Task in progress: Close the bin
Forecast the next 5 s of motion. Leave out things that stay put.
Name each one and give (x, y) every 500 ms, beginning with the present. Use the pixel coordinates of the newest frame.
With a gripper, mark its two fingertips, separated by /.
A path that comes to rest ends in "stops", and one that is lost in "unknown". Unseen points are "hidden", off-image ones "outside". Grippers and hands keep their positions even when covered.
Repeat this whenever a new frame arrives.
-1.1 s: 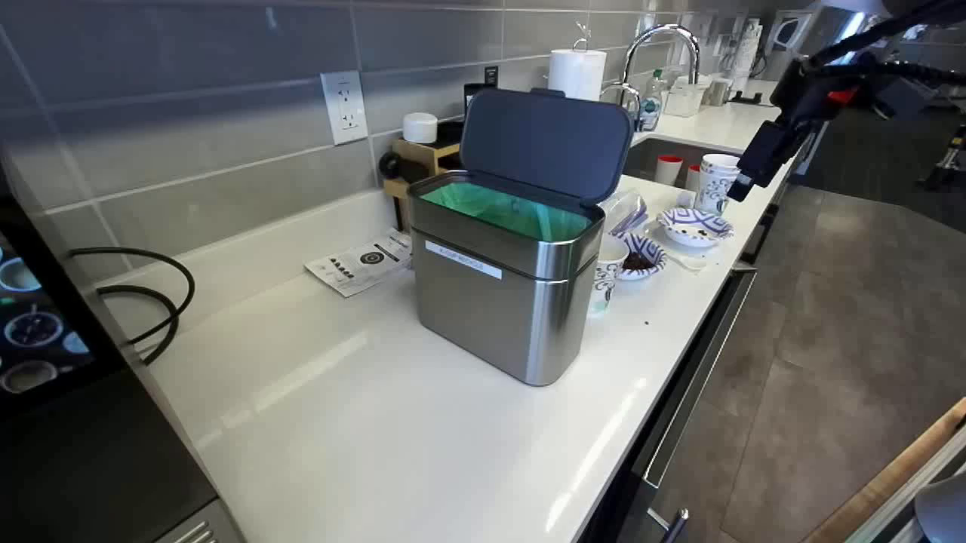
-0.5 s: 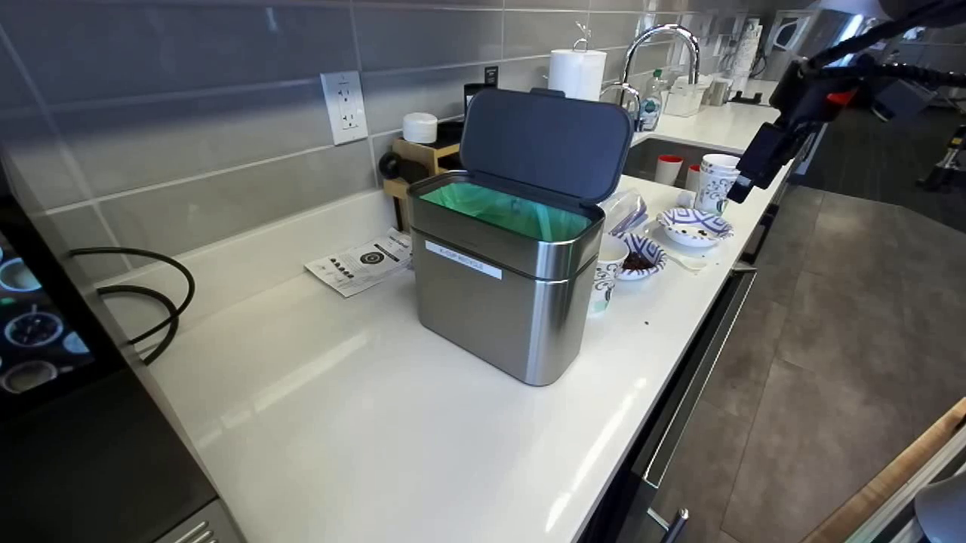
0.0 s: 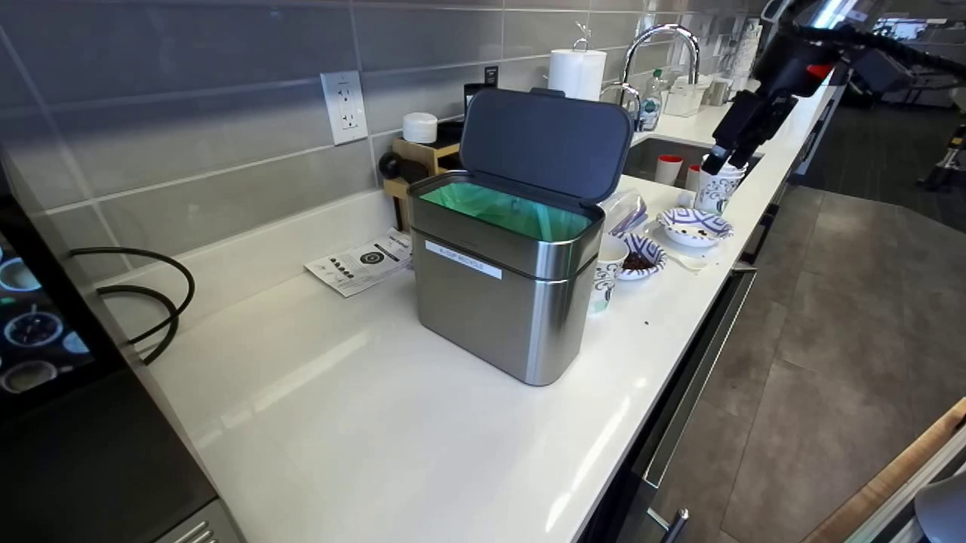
dark bin lid: (545, 146) (545, 146) (545, 146) (545, 146) (545, 146) (545, 146) (542, 143) (533, 145) (509, 196) (506, 204) (506, 204)
gripper: (733, 167)/(709, 174) (690, 150)/(667, 144) (684, 138)/(667, 112) (666, 128)/(657, 83) (636, 127)/(633, 71) (621, 120)/(621, 51) (608, 116)/(610, 41) (596, 120)/(598, 41) (590, 123)/(592, 42) (591, 123)/(592, 42) (588, 124)/(585, 51)

